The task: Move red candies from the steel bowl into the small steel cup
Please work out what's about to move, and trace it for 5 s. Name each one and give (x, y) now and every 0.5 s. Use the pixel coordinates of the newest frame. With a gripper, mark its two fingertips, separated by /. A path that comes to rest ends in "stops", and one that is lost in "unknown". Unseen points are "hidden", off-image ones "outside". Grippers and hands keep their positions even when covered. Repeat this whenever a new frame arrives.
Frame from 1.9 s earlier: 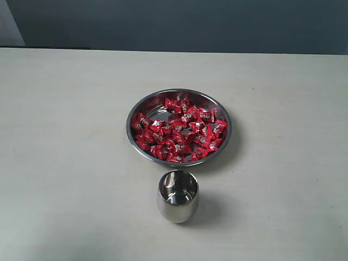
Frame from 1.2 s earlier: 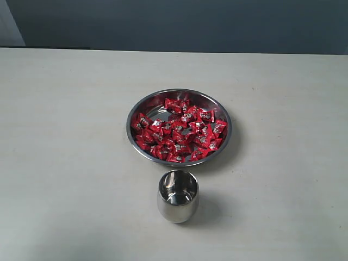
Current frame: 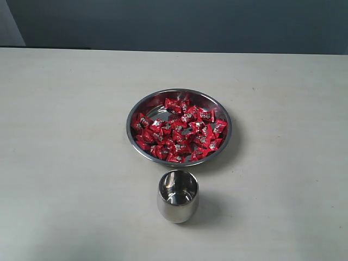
robot's right gripper: outside outside outside (340, 17)/(340, 17) (192, 62)/(192, 62) outside (196, 41)/(196, 41) (227, 79)/(227, 79) (170, 76)/(188, 69) (166, 79)/(167, 79) (163, 92)/(178, 89)

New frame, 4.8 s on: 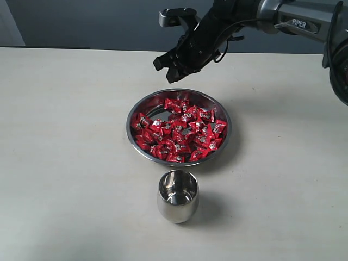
red wrapped candy: (172, 105) (172, 105) (172, 105) (171, 105) (169, 103) (169, 108) (172, 144) (176, 175) (178, 200) stops
red wrapped candy: (177, 109) (177, 109) (177, 109) (176, 108) (172, 107) (170, 106) hidden hidden (170, 106) hidden hidden
robot's right gripper: (166, 80)/(170, 79) (166, 96)/(180, 92) (162, 109)/(175, 102) (166, 109)/(175, 103) (170, 104)/(171, 104) (154, 92)/(154, 92) (159, 141)/(159, 141) (168, 172)/(168, 172) (157, 153)/(167, 148) (149, 112)/(158, 107) (139, 132)/(155, 122)

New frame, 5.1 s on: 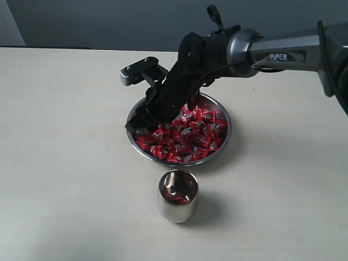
red wrapped candy: (146, 136) (147, 137) (149, 133) (154, 136) (171, 173) (181, 196) stops
robot's right gripper: (135, 134)/(151, 124) (136, 137)/(143, 133) (134, 114)/(135, 114) (157, 129)/(157, 129) (172, 171)/(172, 171) (158, 111)/(169, 105) (149, 100)/(164, 90) (161, 112)/(175, 102) (165, 113)/(174, 107) (168, 102)/(173, 98) (159, 126)/(165, 122)

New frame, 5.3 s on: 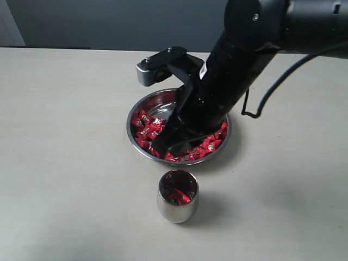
red wrapped candy: hidden hidden hidden hidden (196, 127) hidden hidden hidden (188, 130) (188, 130) hidden
robot's right gripper: (165, 153)/(172, 147) (174, 182)/(180, 176) (170, 187)/(180, 178) (167, 155)/(178, 146) (198, 125)/(209, 118) (199, 146)/(216, 135) (195, 147)/(204, 141) (190, 119)/(190, 119) (187, 98)/(187, 97) (177, 155)/(177, 155) (179, 187)/(179, 186)

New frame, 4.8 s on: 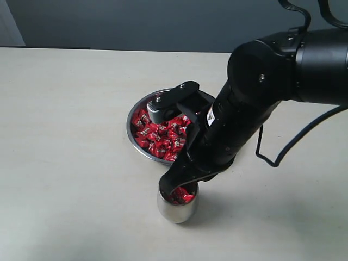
red wrapped candy: (180, 146) hidden hidden (180, 146) (180, 146) (180, 146) (180, 146) (180, 146) (179, 147) (177, 151) (178, 164)
robot's right gripper: (185, 182)/(185, 182) (173, 197)/(183, 188) (171, 142)/(182, 135) (177, 120)/(193, 113) (176, 137)/(189, 129) (179, 132)/(190, 124) (186, 130)/(186, 129) (168, 130)/(178, 124) (165, 149)/(179, 141) (170, 147)/(175, 145) (170, 126)/(170, 126)

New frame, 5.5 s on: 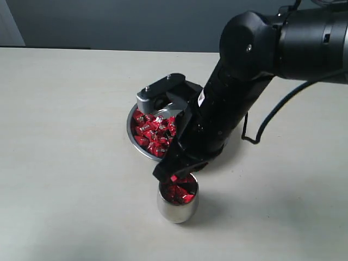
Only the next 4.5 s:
red wrapped candy: (179, 178) (183, 194) stops
red wrapped candy: hidden hidden (186, 132) hidden hidden hidden (181, 132) (173, 167) (179, 183) (183, 192)
robot's right gripper: (172, 175)/(173, 175) (169, 188)/(182, 176) (155, 131)/(169, 122) (177, 128)/(194, 120) (175, 134)/(191, 127) (183, 129)/(183, 129) (174, 124)/(174, 124) (170, 172)/(170, 172) (179, 186)/(179, 186) (164, 160)/(177, 148)

